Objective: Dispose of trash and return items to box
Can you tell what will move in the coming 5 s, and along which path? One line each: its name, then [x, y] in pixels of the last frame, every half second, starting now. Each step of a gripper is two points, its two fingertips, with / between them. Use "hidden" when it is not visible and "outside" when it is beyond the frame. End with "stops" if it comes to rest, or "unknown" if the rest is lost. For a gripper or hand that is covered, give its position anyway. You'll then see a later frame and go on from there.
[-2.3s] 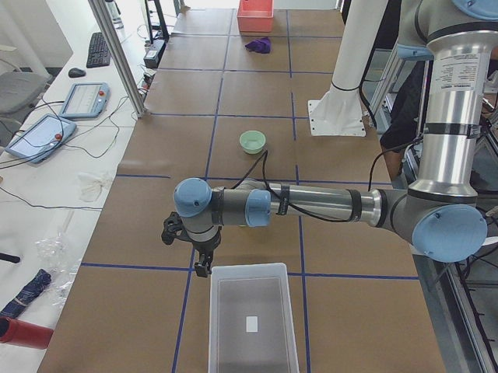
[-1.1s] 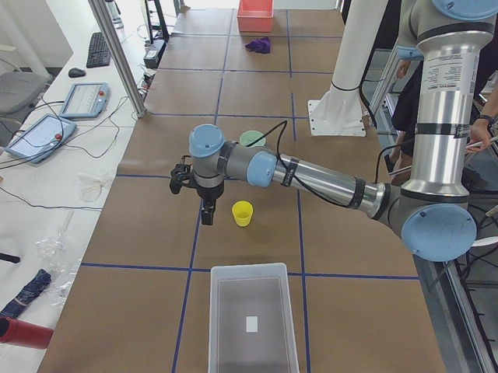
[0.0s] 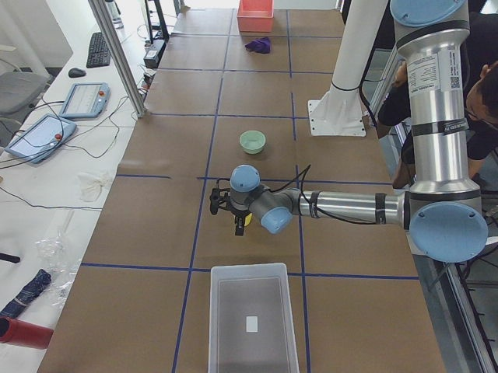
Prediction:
yellow cup: [243, 213] [242, 212] [242, 211] [241, 210] [236, 195] [214, 185] [201, 186] [191, 190] [190, 213] [194, 247] [201, 281]
purple cloth: [259, 45] [259, 45] [259, 45] [259, 45] [259, 45] [259, 45] [259, 45] [259, 45] [258, 41] [255, 34] [252, 25]
robot's left gripper: [238, 232]/[240, 210] [242, 232]/[244, 212] [242, 227]/[242, 216] [241, 215]/[241, 215] [237, 202]/[237, 201] [216, 194]/[216, 194] [196, 187]/[196, 186] [189, 194]/[189, 194] [179, 213]/[179, 212] [171, 248]/[172, 247] [197, 289]/[197, 288]
robot's right gripper: outside outside outside outside [244, 8]/[245, 4] [250, 29]/[252, 24] [256, 44]/[257, 37] [259, 49]/[260, 42] [261, 49]/[261, 46] [261, 42]/[261, 42] [256, 24]/[256, 24]

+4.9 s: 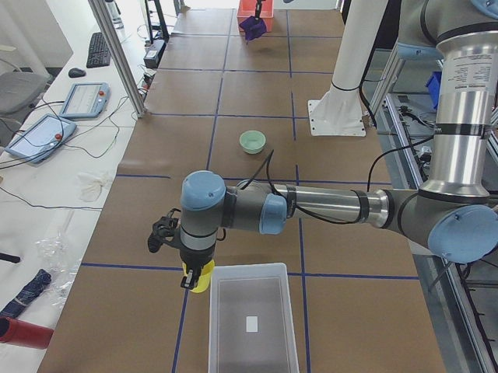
yellow cup: [198, 276] [224, 310] hidden hidden hidden [247, 301] stops
purple cloth: [253, 28] [247, 10] hidden hidden hidden hidden hidden [259, 2] [260, 5] [261, 10] [262, 14]
robot's left gripper: [193, 284]/[193, 283] [221, 319]/[221, 318] [236, 314]/[236, 313] [243, 305]/[243, 304] [242, 310]/[245, 301] [218, 299]/[231, 272] [193, 269]/[208, 244] [182, 250]/[196, 225] [179, 229]/[191, 205] [195, 196]/[202, 174] [218, 174]/[221, 154]
robot's right gripper: [257, 27]/[257, 26] [252, 8]/[252, 8] outside outside outside outside outside outside [263, 4]/outside [257, 5]/outside [251, 8]/[251, 3]

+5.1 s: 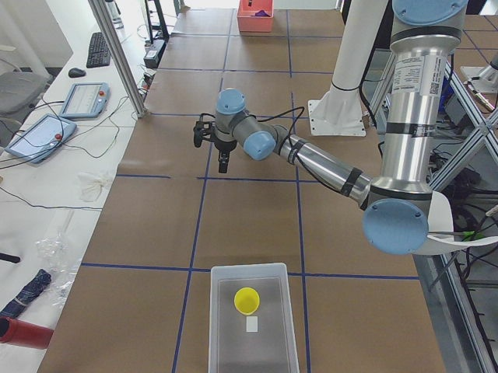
light green bowl: hidden hidden hidden [252, 141] [254, 140] [250, 137] [237, 129] [225, 164] [213, 200] [212, 256] [220, 298]
robot's left gripper: [222, 172]/[224, 152] [244, 161]/[242, 143] [252, 156]/[249, 140] [257, 158]/[253, 144] [257, 156]/[256, 150] [256, 147]/[256, 147] [239, 144]/[239, 143] [223, 161]/[223, 160] [208, 206]/[208, 206] [203, 271]/[203, 270] [217, 334]/[217, 332]

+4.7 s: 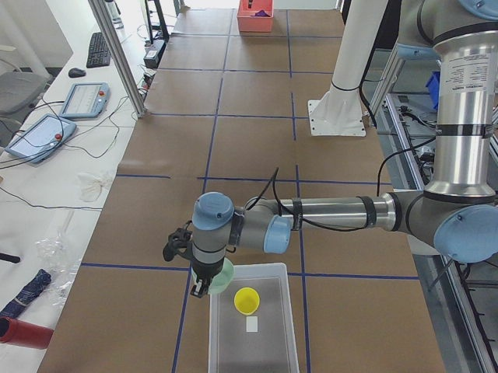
light green bowl: [213, 275] [223, 308] [233, 341] [237, 356] stops
robot's left gripper: [205, 293]/[205, 292] [224, 344]/[224, 343] [233, 361]/[236, 352] [223, 361]/[235, 330] [212, 304]/[220, 274] [213, 261]/[220, 234] stops

